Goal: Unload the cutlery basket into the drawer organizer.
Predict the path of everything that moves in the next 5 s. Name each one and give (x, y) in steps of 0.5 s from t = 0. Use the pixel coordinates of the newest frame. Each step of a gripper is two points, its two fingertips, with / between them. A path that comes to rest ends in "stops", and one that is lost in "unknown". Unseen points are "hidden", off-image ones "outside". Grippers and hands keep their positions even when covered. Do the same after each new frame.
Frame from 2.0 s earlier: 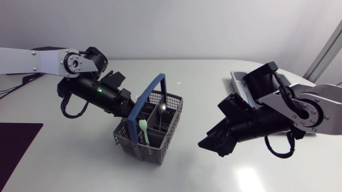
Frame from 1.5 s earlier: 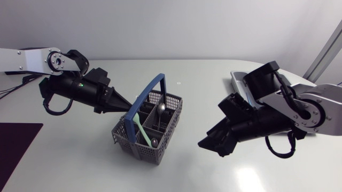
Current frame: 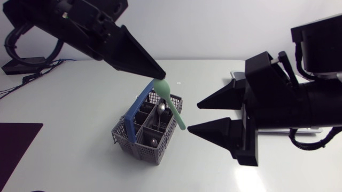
gray cutlery basket with blue handle: (148, 123) (148, 123) (148, 123) (148, 123) (148, 123) (148, 123) (148, 123) (148, 123) (148, 123) (149, 123) (154, 120)
green plastic spoon: (168, 102) (180, 111) (189, 118) (207, 122) (263, 114) (293, 114) (295, 122) (294, 126) stops
small metal spoon: (152, 146) (152, 146) (152, 146) (152, 146) (152, 146) (152, 146) (152, 146) (152, 146) (152, 146) (151, 144) (145, 139)
robot's left gripper: (160, 82)/(160, 82) (183, 95)/(183, 95) (186, 97)/(186, 97) (171, 92)/(171, 92) (153, 74)/(157, 77) (145, 82)/(150, 87) (125, 88)/(130, 92) (104, 110)/(109, 115) (100, 141)/(105, 147) (109, 147)/(112, 152) (118, 142)/(121, 145)
robot's right gripper: (184, 131)/(194, 106) (181, 128)/(186, 112) (183, 123)/(183, 122) (202, 124)/(202, 124) (265, 107)/(265, 107) (289, 110)/(289, 110) (296, 117)/(301, 111) (283, 109)/(296, 95) (207, 110)/(219, 96) (181, 95)/(190, 89) (175, 98)/(176, 98)

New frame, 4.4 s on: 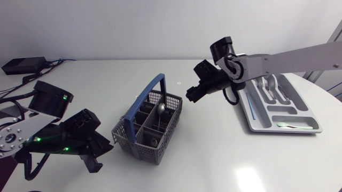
gray cutlery basket with blue handle: (148, 123) (153, 121) (159, 118) (161, 117) (161, 117) (161, 117) (161, 117) (162, 117) stops
small metal spoon: (152, 146) (146, 140) (139, 134) (137, 132) (137, 132) hidden hidden hidden hidden hidden (174, 90)
metal teaspoon: (160, 115) (164, 116) (167, 117) (169, 118) (169, 118) (169, 118) (169, 118) (170, 118) (171, 118) stops
robot's left gripper: (107, 145)/(111, 151) (117, 144)/(120, 148) (122, 123)/(125, 125) (107, 105)/(111, 109) (121, 118)/(126, 124) (124, 123)/(129, 129) (125, 122)/(130, 128) (127, 121)/(129, 123) (130, 116)/(130, 116) (127, 95)/(127, 95) (154, 76)/(154, 77)
robot's right gripper: (183, 96)/(194, 88) (175, 97)/(176, 96) (188, 112)/(188, 112) (197, 110)/(204, 105) (202, 113)/(211, 106) (204, 116)/(213, 109) (204, 119)/(214, 112) (205, 122)/(214, 115) (205, 123)/(215, 116) (202, 115)/(213, 104) (190, 116)/(202, 97)

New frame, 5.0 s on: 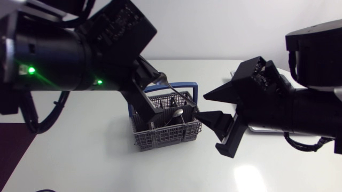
small metal spoon: (174, 90) (183, 98) (191, 106) (207, 112) (233, 116) (273, 117) (293, 117) (289, 122) (287, 126) stops
robot's left gripper: (154, 76)/(154, 77) (174, 94)/(174, 94) (175, 98)/(175, 98) (171, 91)/(179, 98) (151, 69)/(168, 81) (155, 85)/(170, 100) (158, 93)/(172, 109) (158, 97)/(172, 113) (138, 106)/(151, 123) (128, 112)/(140, 129) (134, 107)/(146, 123)
robot's right gripper: (190, 116)/(202, 97) (185, 115)/(195, 100) (185, 109)/(187, 106) (187, 111)/(187, 111) (230, 113)/(230, 113) (270, 115)/(270, 115) (290, 118)/(290, 117) (288, 122)/(288, 117) (249, 101)/(252, 94) (190, 106)/(196, 104) (177, 108)/(185, 107)

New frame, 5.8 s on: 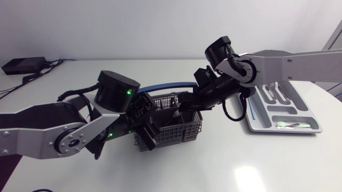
gray cutlery basket with blue handle: (165, 118) (165, 118) (164, 118) (164, 118) (172, 115) (184, 111) (184, 111) (184, 111) (184, 111) (184, 111) (177, 111)
metal teaspoon: (173, 118) (172, 118) (171, 118) (164, 117) (167, 115) (191, 106) (234, 92) (283, 101) (296, 116) (287, 124) (284, 125)
robot's left gripper: (147, 109)/(158, 125) (152, 112)/(164, 127) (153, 111)/(165, 125) (153, 110)/(165, 125) (149, 110)/(161, 125) (147, 111)/(159, 126) (144, 110)/(157, 125) (140, 110)/(153, 124) (136, 108)/(149, 122) (128, 109)/(141, 121) (134, 114)/(146, 125)
robot's right gripper: (175, 111)/(183, 111) (173, 112)/(180, 112) (172, 111)/(177, 111) (165, 108)/(165, 108) (165, 108)/(165, 108) (171, 107)/(171, 107) (227, 69)/(227, 69) (277, 94)/(277, 94) (293, 110)/(293, 110) (269, 103)/(282, 100) (214, 102)/(226, 99)

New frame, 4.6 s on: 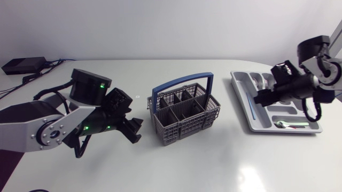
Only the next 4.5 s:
gray cutlery basket with blue handle: (184, 111) (175, 111) (167, 109) (163, 105) stops
robot's left gripper: (128, 112)/(141, 124) (134, 114)/(146, 125) (118, 105)/(130, 113) (118, 101)/(130, 109) (114, 99)/(127, 108) (85, 79)/(107, 92) (62, 88)/(89, 100) (48, 100)/(79, 109) (44, 120)/(74, 123) (41, 119)/(71, 121)
robot's right gripper: (252, 99)/(265, 96) (210, 104)/(222, 101) (193, 112)/(205, 108) (191, 109)/(203, 105) (196, 110)/(208, 106) (219, 98)/(240, 93) (242, 101)/(268, 94) (264, 103)/(295, 97) (269, 111)/(302, 107) (267, 116)/(298, 115)

